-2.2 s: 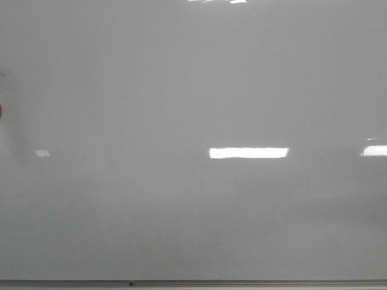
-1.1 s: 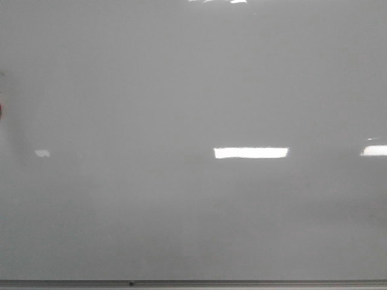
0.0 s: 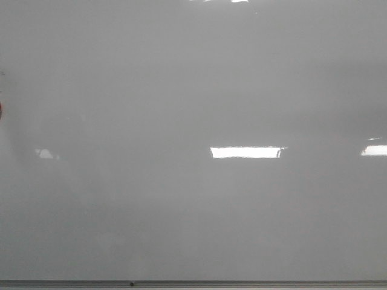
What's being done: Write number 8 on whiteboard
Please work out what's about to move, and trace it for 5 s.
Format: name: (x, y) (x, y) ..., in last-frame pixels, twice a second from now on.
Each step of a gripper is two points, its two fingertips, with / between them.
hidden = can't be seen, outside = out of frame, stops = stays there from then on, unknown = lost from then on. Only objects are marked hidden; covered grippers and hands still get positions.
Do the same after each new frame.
black marker with red magnet: (1, 111) (1, 111) hidden (1, 111) (17, 98) (52, 80) (125, 79) (128, 78) (132, 75) (137, 73) (287, 57)
robot's left gripper: outside outside outside/(19, 138) outside/(31, 151) (8, 161)/(17, 159) (48, 149)/(49, 154) (118, 158)/(113, 167) (121, 156)/(116, 166) (127, 152)/(123, 161) (139, 132)/(131, 166) (138, 134)/(135, 158)
robot's right gripper: outside outside outside outside outside outside outside/(320, 18) (119, 45)/(156, 53) (119, 78)/(142, 80) (130, 73)/(142, 75) (302, 48)/(308, 49)

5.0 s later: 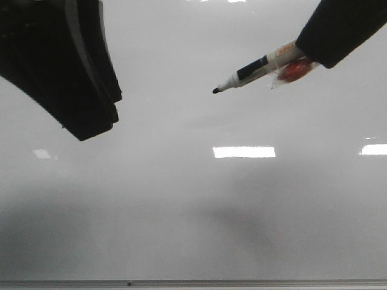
black marker with red magnet: (287, 57) (266, 52) (245, 48) (200, 70) (239, 108) (194, 140) (218, 89) (182, 53) (121, 26) (65, 4) (35, 5)
robot's left gripper: (138, 134)/(135, 159) (36, 88)/(36, 88) outside outside outside outside outside outside outside (46, 34)/(25, 74) (48, 49)/(40, 64)
robot's right gripper: (302, 49)/(308, 50) (275, 19)/(285, 22) (252, 45)/(262, 47) (200, 71)/(210, 73) (255, 101)/(265, 102) (199, 158)/(210, 156) (219, 89)/(230, 91) (213, 41)/(224, 43) outside outside outside

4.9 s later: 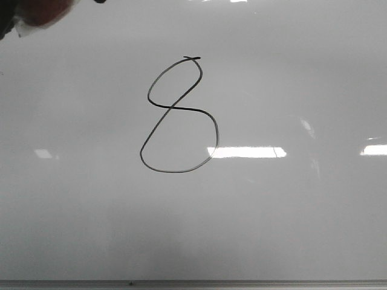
black marker with red magnet: (36, 3) (30, 14) (23, 25) hidden hidden (15, 112) (16, 113) (12, 115) stops
robot's left gripper: (49, 48)/(39, 67) (47, 50)/(41, 62) (16, 81)/(20, 85) outside outside/(5, 133) (37, 151)/(45, 150) (39, 152)/(55, 150) (31, 143)/(62, 139) outside/(38, 112) outside outside

